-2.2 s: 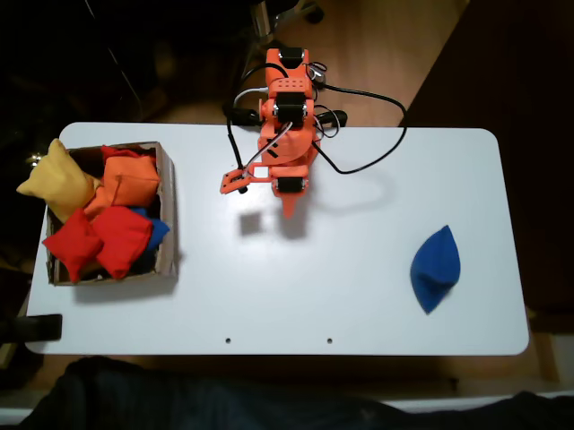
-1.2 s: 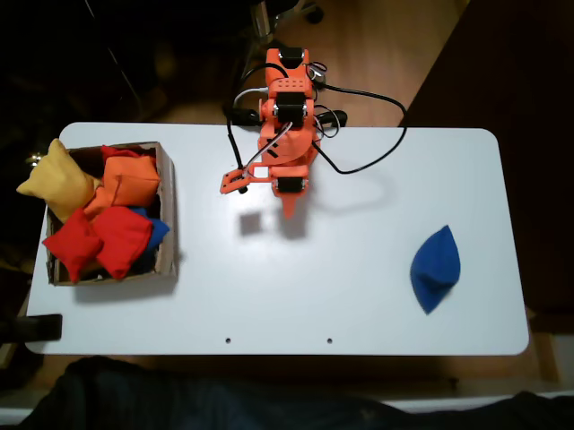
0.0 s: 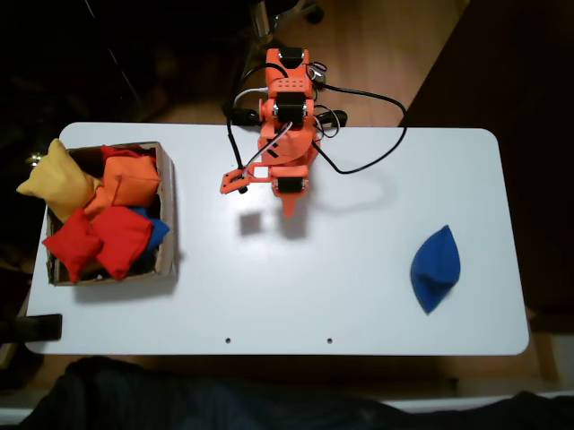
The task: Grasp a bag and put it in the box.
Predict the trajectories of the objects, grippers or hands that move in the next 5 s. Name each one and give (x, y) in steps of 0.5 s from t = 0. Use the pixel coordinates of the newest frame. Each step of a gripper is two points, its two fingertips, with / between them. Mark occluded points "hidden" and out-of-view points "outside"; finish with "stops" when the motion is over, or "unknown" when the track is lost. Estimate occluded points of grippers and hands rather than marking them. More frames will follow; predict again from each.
gripper: (288, 218)/(288, 218) (288, 218)/(288, 218) (288, 218)/(288, 218) (288, 218)/(288, 218) (288, 218)/(288, 218) (288, 217)/(288, 217) (292, 220)/(292, 220) (299, 222)/(299, 222) (309, 222)/(309, 222) (316, 225)/(316, 225) (334, 227)/(334, 227)

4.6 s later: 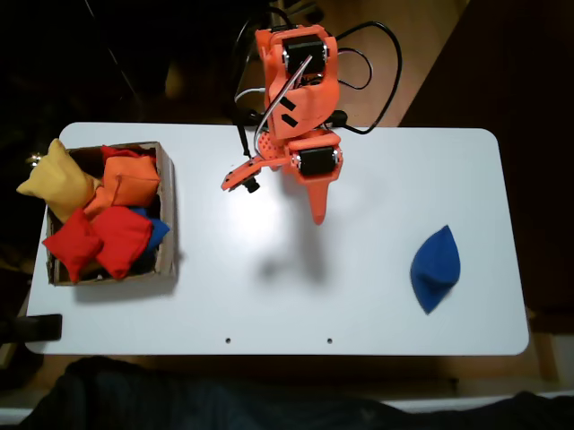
gripper: (320, 226)/(320, 226) (339, 228)/(339, 228) (358, 241)/(358, 241) (383, 246)/(387, 250) (412, 246)/(419, 252) (448, 239)/(461, 245) (450, 237)/(475, 246) (441, 240)/(470, 251) (435, 243)/(467, 253) (430, 245)/(468, 255) (418, 246)/(460, 259)

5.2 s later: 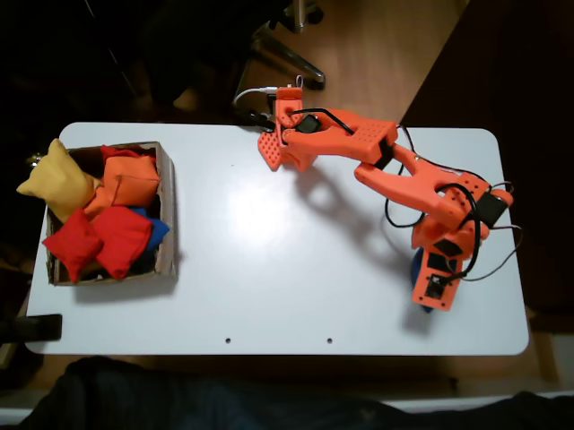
blue bean bag: (436, 268) (434, 269) (430, 271) (421, 272) (418, 271) (415, 269) (396, 273) (316, 258) (225, 202) (148, 133) (86, 103)
gripper: (416, 248)/(457, 260) (412, 251)/(451, 265) (409, 254)/(433, 263) (410, 255)/(415, 257) (421, 259)/(423, 260) (428, 260)/(429, 260) (406, 261)/(407, 262) (326, 249)/(327, 249) (228, 202)/(228, 202) (145, 119)/(144, 118) (71, 78)/(70, 78)

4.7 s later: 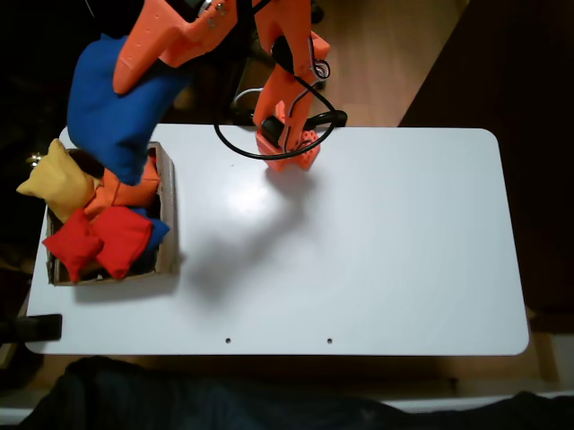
blue bean bag: (121, 104) (62, 102) (44, 143) (49, 167) (64, 176) (84, 179) (96, 180) stops
gripper: (118, 93)/(117, 93) (44, 86)/(42, 86) (20, 126)/(19, 126) (25, 157)/(23, 157) (46, 169)/(45, 169) (69, 176)/(68, 176) (87, 181)/(58, 198) (92, 181)/(50, 204) (118, 179)/(66, 193) (160, 196)/(112, 205) (209, 226)/(193, 225)

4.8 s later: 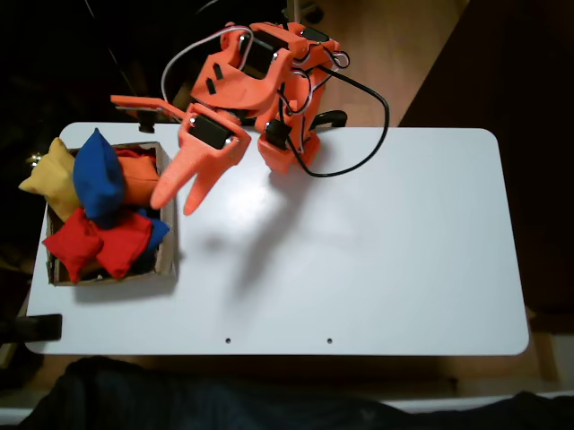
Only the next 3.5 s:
gripper: (186, 216)/(151, 219) (239, 234)/(237, 232) (277, 244)/(277, 244) (287, 247)/(287, 247) (288, 233)/(288, 233) (289, 218)/(289, 218) (281, 217)/(281, 217) (290, 218)/(290, 218)

